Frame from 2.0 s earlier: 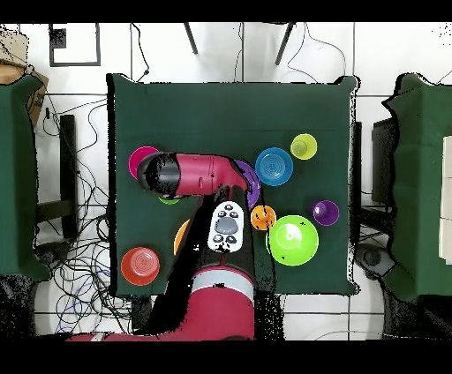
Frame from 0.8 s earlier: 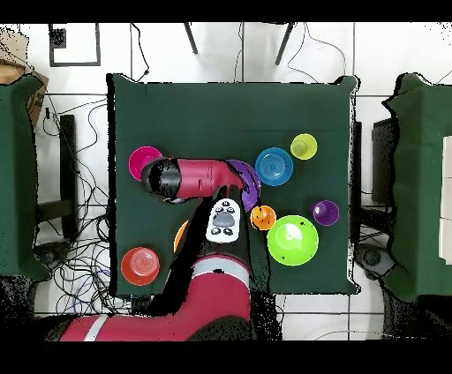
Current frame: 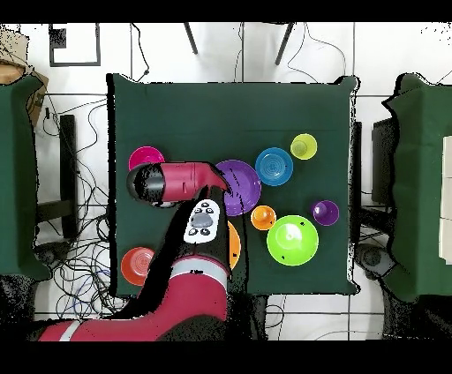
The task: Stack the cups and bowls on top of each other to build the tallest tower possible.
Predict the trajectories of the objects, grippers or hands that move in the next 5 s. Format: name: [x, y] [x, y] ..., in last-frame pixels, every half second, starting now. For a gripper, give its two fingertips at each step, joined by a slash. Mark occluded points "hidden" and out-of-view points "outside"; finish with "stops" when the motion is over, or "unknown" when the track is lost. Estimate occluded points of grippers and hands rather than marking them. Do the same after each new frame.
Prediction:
gripper: [180, 179]/[193, 182] [182, 180]/[195, 183] [183, 180]/[196, 182] [186, 177]/[199, 180] [190, 178]/[202, 180] [194, 178]/[206, 179] [195, 179]/[207, 180] [196, 179]/[208, 180] [201, 179]/[213, 180] [206, 178]/[218, 180] [206, 179]/[218, 180]

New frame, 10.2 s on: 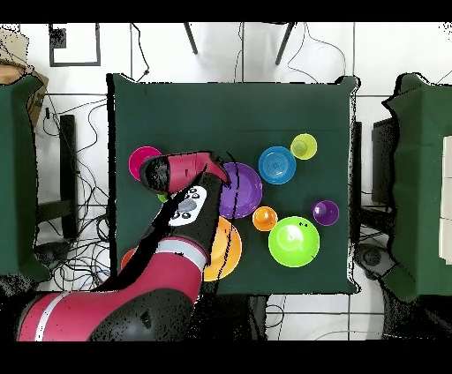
purple bowl: [234, 191] [235, 190] [235, 185] [234, 183] [234, 183] [235, 183] [235, 182] [233, 179] [232, 175] [231, 172] [230, 172]
gripper: [210, 184]/[210, 184] [211, 181]/[211, 181] [213, 172]/[213, 172] [213, 170]/[213, 170] [213, 170]/[213, 170] [213, 169]/[213, 169] [214, 167]/[214, 167] [213, 161]/[213, 161] [213, 156]/[213, 156] stops

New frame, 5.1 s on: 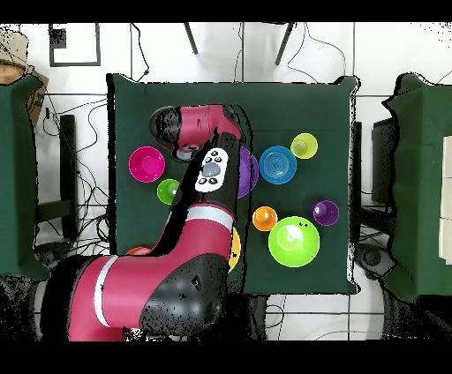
gripper: [212, 152]/[212, 152] [213, 152]/[213, 152] [213, 155]/[213, 155] [213, 156]/[213, 156] [212, 157]/[212, 157] [212, 157]/[212, 157] [211, 158]/[213, 158] [204, 158]/[216, 161] [203, 157]/[215, 159] [202, 160]/[214, 162] [202, 161]/[214, 163]

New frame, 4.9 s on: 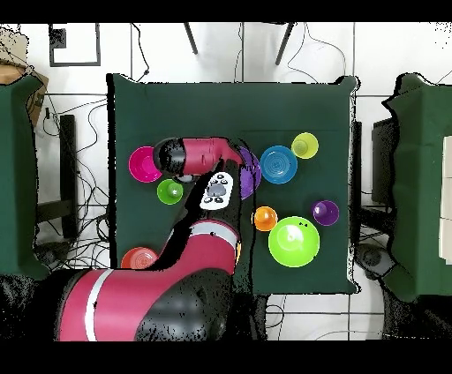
purple bowl: [232, 174] [232, 174] [232, 174] [232, 174] [232, 174] [232, 174] [232, 174] [231, 176] [227, 174] [224, 172] [223, 171]
gripper: [202, 161]/[214, 163] [211, 160]/[213, 160] [211, 161]/[213, 161] [211, 161]/[213, 161] [211, 161]/[213, 161] [211, 161]/[213, 161] [211, 164]/[212, 165] [210, 166]/[210, 166] [207, 164]/[207, 164] [204, 162]/[204, 162] [203, 165]/[203, 165]

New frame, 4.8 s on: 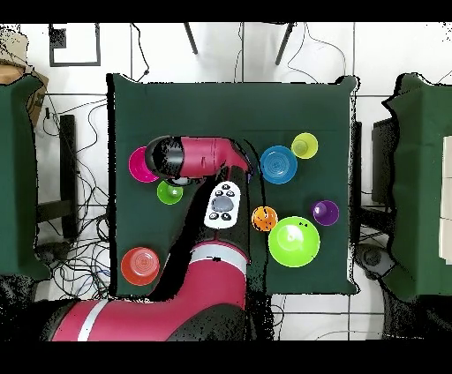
purple bowl: [223, 172] [222, 170] [221, 165] [220, 161] [219, 157] [218, 155] hidden hidden hidden hidden hidden
gripper: [203, 163]/[203, 163] [202, 164]/[202, 164] [202, 152]/[202, 152] [202, 148]/[202, 148] [201, 148]/[201, 148] [199, 143]/[199, 143] [194, 136]/[194, 136] [192, 132]/[192, 132] [193, 139]/[193, 139] stops

